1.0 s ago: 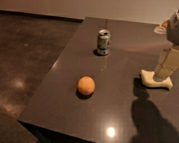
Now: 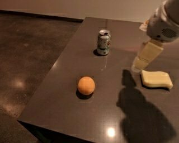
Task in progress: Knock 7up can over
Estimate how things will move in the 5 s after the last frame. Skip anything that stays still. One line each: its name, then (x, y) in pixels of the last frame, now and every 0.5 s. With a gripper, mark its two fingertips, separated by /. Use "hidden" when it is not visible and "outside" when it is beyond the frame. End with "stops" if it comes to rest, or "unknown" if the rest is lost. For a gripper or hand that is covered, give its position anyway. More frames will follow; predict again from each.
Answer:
green and silver 7up can: (104, 42) (104, 42) (104, 42) (104, 42) (104, 42) (101, 43) (102, 43) (104, 42) (110, 40) (112, 42) (114, 45)
robot gripper with beige fingers: (135, 70)/(141, 28) (115, 59)/(127, 26) (103, 54)/(119, 27) (96, 52)/(112, 28) (92, 51)/(108, 29) (95, 46)/(102, 35) (97, 44)/(102, 36) (100, 44)/(104, 36) (106, 42)/(109, 34) (108, 46)/(111, 37) (111, 49)/(113, 40)

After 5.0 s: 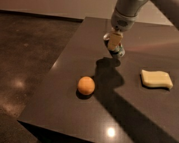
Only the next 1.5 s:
green and silver 7up can: (114, 45) (114, 48) (114, 50) (100, 54)
robot gripper with beige fingers: (111, 49)/(113, 40) (111, 51)/(112, 42) (111, 54)/(112, 45) (110, 60)/(112, 39)

